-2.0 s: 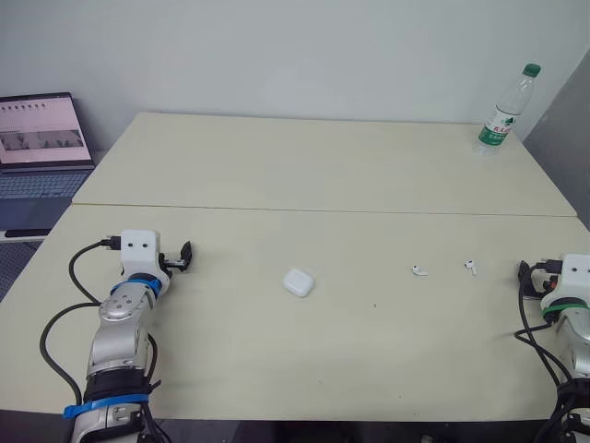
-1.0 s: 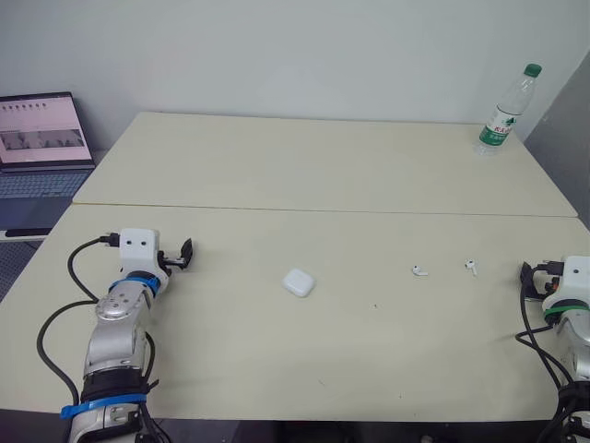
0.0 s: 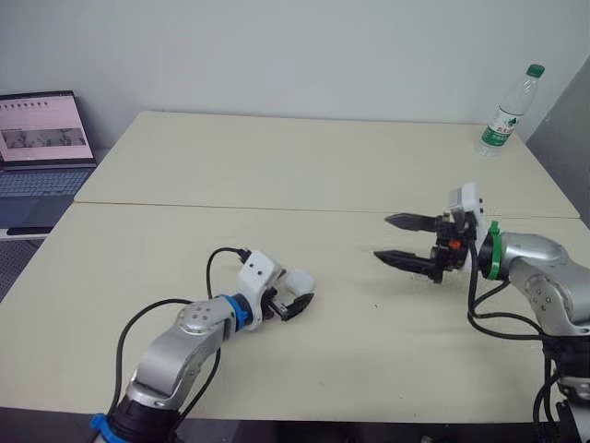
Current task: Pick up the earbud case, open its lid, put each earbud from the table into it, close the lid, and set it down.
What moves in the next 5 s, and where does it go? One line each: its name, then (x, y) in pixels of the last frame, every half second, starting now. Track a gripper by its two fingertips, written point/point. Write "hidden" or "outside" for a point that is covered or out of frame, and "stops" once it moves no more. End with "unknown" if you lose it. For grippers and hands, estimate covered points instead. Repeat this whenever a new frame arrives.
white earbud case: (299, 282) (297, 260) (296, 237) (318, 235) (327, 232) (328, 229) (328, 226) (315, 231) (302, 230) (294, 229) (295, 230)
left gripper: (285, 271)/(314, 293) (289, 246)/(311, 271) (294, 221)/(308, 249) (319, 218)/(325, 250) (329, 215)/(332, 249) (325, 213)/(330, 250) (304, 207)/(312, 253) (288, 196)/(290, 232) (293, 208)/(290, 237) (294, 217)/(290, 239) (291, 221)/(289, 237)
right gripper: (373, 253)/(384, 219) (367, 252)/(377, 220) (361, 251)/(369, 221) (324, 246)/(337, 222) (312, 244)/(325, 226) (315, 242)/(326, 231) (316, 238)/(326, 226) (306, 242)/(317, 227) (295, 241)/(305, 225) (288, 240)/(299, 224) (288, 240)/(300, 224)

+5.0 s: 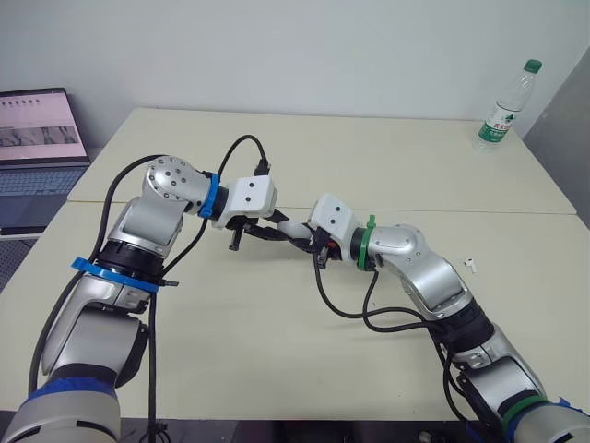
white earbud case: (295, 230) (296, 226) (312, 228) (313, 227) (315, 228) (317, 229) (315, 228) (319, 225) (303, 199) (297, 194) (300, 192)
white earbud: hidden (419, 271) (419, 271) (419, 271) (419, 271) (419, 271) (419, 271) (419, 271) (419, 271) (419, 271) (436, 274)
left gripper: (291, 221)/(289, 237) (291, 221)/(296, 236) (309, 228)/(316, 240) (309, 227)/(316, 239) (311, 228)/(318, 240) (313, 229)/(321, 241) (312, 228)/(319, 241) (314, 229)/(323, 241) (299, 204)/(311, 212) (294, 198)/(307, 206) (296, 197)/(309, 204)
right gripper: (288, 240)/(300, 224) (308, 239)/(325, 199) (321, 238)/(334, 196) (313, 225)/(329, 184) (318, 230)/(332, 189) (324, 235)/(336, 194) (317, 230)/(331, 189) (335, 210)/(350, 174) (396, 264)/(409, 234) (407, 279)/(418, 254) (424, 279)/(429, 268)

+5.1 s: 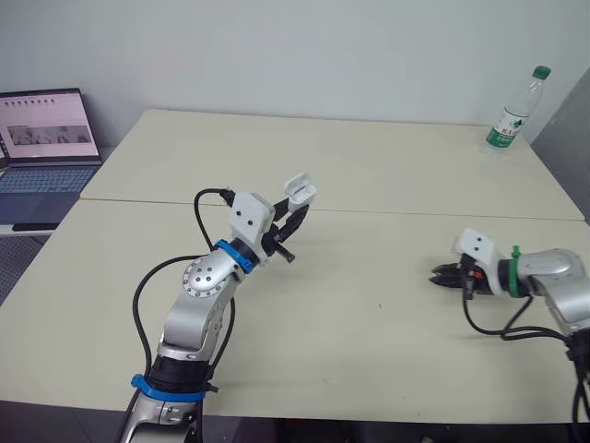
white earbud case: (301, 192) (298, 180) (299, 181) (300, 181) (301, 182) (302, 182) (305, 181) (304, 172) stops
white earbud: (440, 275) (553, 314) (554, 316) (554, 319) (554, 321) (517, 293) (365, 184) (311, 157) (304, 163) (302, 169) (303, 176)
left gripper: (297, 197)/(310, 204) (294, 185)/(310, 191) (295, 185)/(311, 192) (297, 186)/(312, 192) (298, 186)/(312, 193) (299, 187)/(312, 193) (301, 186)/(315, 193) (301, 178)/(316, 184) stops
right gripper: (429, 279)/(431, 270) (543, 321)/(542, 310) (545, 325)/(544, 311) (547, 328)/(545, 311) (548, 330)/(547, 313) (512, 299)/(512, 289) (358, 186)/(365, 177) (303, 158)/(313, 151) (295, 164)/(306, 157) (290, 170)/(306, 160) (305, 173)/(328, 155)

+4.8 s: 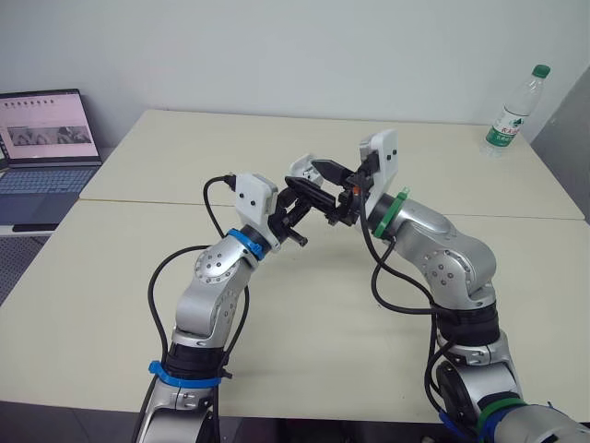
white earbud case: (306, 174) (305, 175) (302, 183) stops
white earbud: (303, 174) (302, 179) (300, 186) stops
white earbud: hidden (471, 268) (471, 268) hidden hidden hidden (542, 309) (550, 317) (558, 320) stops
left gripper: (302, 180)/(317, 186) (301, 181)/(316, 188) (299, 188)/(314, 195) stops
right gripper: (285, 178)/(311, 162) (335, 164)/(353, 145) (444, 234)/(467, 218) (458, 259)/(483, 245) (456, 265)/(475, 255) (457, 268)/(463, 261) (537, 316)/(534, 305) (545, 324)/(540, 313) (552, 329)/(547, 313) (558, 332)/(552, 314) (558, 332)/(552, 314)

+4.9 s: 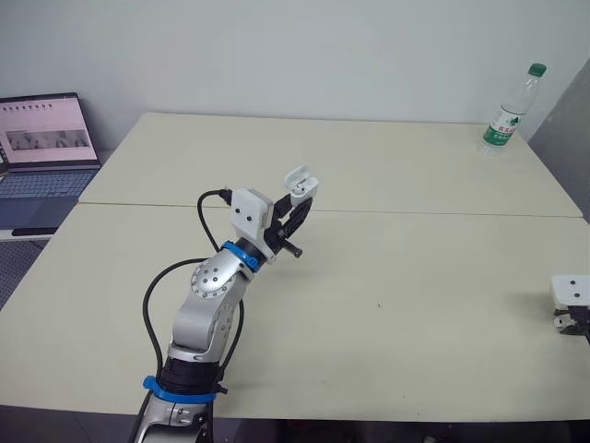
white earbud case: (301, 186) (301, 186) (302, 186) (302, 186) (307, 176) (310, 177) (311, 178) (312, 180) (314, 180) (319, 186) (325, 200)
white earbud: (300, 189) (300, 189) (300, 190) (301, 190) (304, 180) (307, 180) (308, 182) (309, 183) (311, 184) (313, 185) hidden
white earbud: (562, 322) (560, 320) (458, 257) (356, 193) (327, 150) (319, 158) (320, 165) (320, 174) (321, 179) (324, 179) hidden
left gripper: (298, 191)/(313, 197) (298, 191)/(313, 197) (298, 192)/(313, 198) (299, 192)/(313, 198) (303, 182)/(318, 189) (306, 183)/(322, 189) (307, 184)/(323, 191) (308, 185)/(324, 192) (310, 186)/(325, 194) (314, 192)/(329, 199) (319, 202)/(333, 211)
right gripper: (559, 332)/(553, 315) (555, 330)/(549, 312) (452, 263)/(453, 249) (349, 195)/(357, 186) (319, 150)/(328, 143) (311, 158)/(320, 150) (312, 165)/(322, 156) (312, 172)/(324, 159) (320, 158)/(331, 146) (329, 155)/(337, 147) (330, 188)/(335, 182)

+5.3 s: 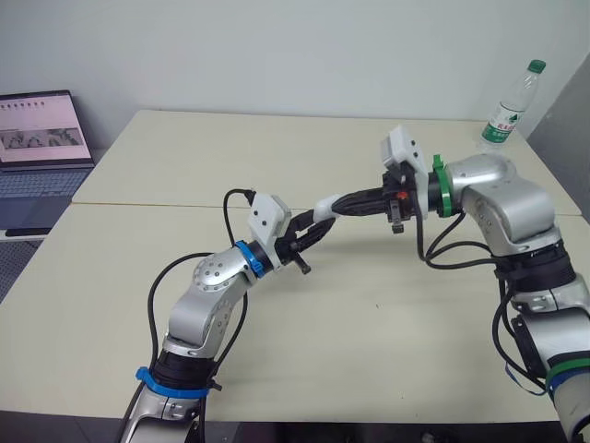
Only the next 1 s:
white earbud case: (328, 209) (332, 231) (340, 269)
left gripper: (322, 209)/(336, 218) (332, 234)/(340, 240) (342, 269)/(348, 275)
right gripper: (331, 209)/(334, 203) (367, 221)/(372, 199) (377, 288)/(379, 239)

